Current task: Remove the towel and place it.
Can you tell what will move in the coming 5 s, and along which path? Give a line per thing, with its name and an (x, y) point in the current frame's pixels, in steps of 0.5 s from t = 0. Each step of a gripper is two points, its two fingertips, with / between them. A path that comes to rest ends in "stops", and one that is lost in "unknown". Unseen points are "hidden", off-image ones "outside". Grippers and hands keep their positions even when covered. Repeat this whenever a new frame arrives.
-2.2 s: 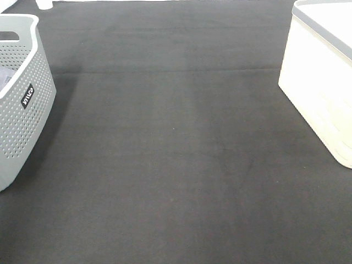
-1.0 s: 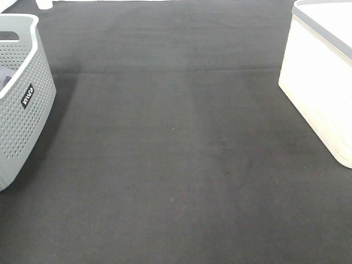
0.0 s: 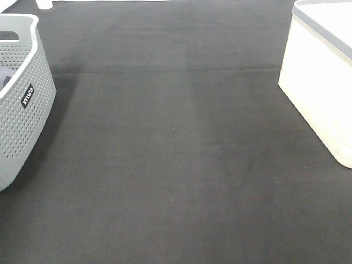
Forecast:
grey-purple towel: (5, 76) (5, 76) (5, 76) (5, 76) (11, 73) (38, 63) (64, 53) (97, 62) (165, 57) (203, 69) (218, 78)
right gripper: outside outside outside outside outside outside (301, 116)/(310, 81) (296, 97)/(301, 65) (282, 85)/(286, 55) (254, 66)/(261, 45) (233, 68)/(242, 53)

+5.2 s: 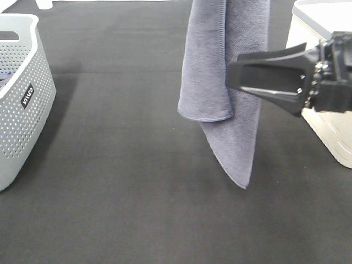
grey-purple towel: (227, 77) (224, 71) (223, 70) (220, 78) (217, 78) (215, 75) (204, 63) (192, 49) (179, 36) (174, 36) (178, 33)
right gripper: (227, 75)/(238, 62) (199, 105)/(224, 86) (189, 115)/(219, 97) (191, 115)/(201, 108) (237, 91)/(237, 87) (293, 60)/(291, 56) outside outside outside outside (227, 9)/(230, 10)

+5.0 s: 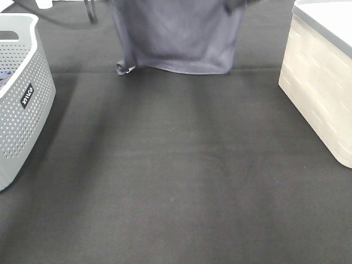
grey-purple towel: (178, 33) (182, 65) (181, 90) (181, 110) (183, 131) (180, 144) (180, 150) (178, 155) stops
left gripper: outside (118, 78)/(121, 80) (108, 114)/(111, 116) (98, 140)/(101, 143) (89, 168)/(91, 170) (81, 187)/(84, 189) (76, 194)/(79, 196) (75, 195)/(78, 197) (78, 199)/(82, 201) (79, 199)/(83, 201) (82, 206)/(85, 209)
right gripper: (227, 9)/(230, 10) (238, 64)/(242, 65) (254, 94)/(257, 94) (263, 130)/(267, 130) (269, 167)/(273, 167) (271, 191)/(275, 190) (270, 201)/(281, 199) (265, 208)/(296, 202) (257, 195)/(291, 195) (259, 165)/(295, 164) (263, 152)/(299, 151)

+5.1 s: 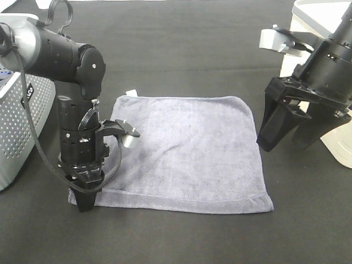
grey-purple towel: (177, 156) (177, 156) (176, 157) (175, 158) (174, 158) (174, 158) (174, 160) stops
left gripper: (83, 208)/(86, 211) (84, 211)/(87, 213) (82, 222)/(86, 225) (75, 224)/(81, 228) (56, 186)/(69, 196) (51, 176)/(66, 187) (52, 176)/(66, 187) (54, 175)/(69, 186) (57, 175)/(73, 185) (64, 174)/(80, 185) (124, 182)/(139, 191)
right gripper: (264, 149)/(300, 147) (265, 145)/(302, 144) (269, 136)/(307, 135) (266, 135)/(300, 133) (250, 144)/(269, 141) (238, 173)/(254, 170) (246, 198)/(259, 196) (255, 211)/(264, 211) (264, 220)/(270, 221) (272, 228)/(275, 230) (271, 218)/(274, 221)

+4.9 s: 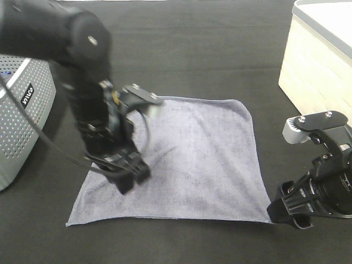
left gripper: (112, 182)/(126, 193) (198, 185)/(220, 185) (208, 205)/(234, 205) (208, 205)/(234, 205) (208, 206)/(234, 205) (191, 197)/(207, 213) (183, 145)/(205, 160) (135, 80)/(164, 91) (78, 35)/(111, 42) outside outside
right gripper: (271, 218)/(274, 221) (271, 218)/(274, 221) (272, 222)/(276, 226) (276, 215)/(280, 222) (279, 208)/(285, 219) (281, 203)/(288, 216) (285, 189)/(292, 201) (303, 156)/(310, 168) (327, 127)/(333, 140) (332, 131)/(339, 144) outside

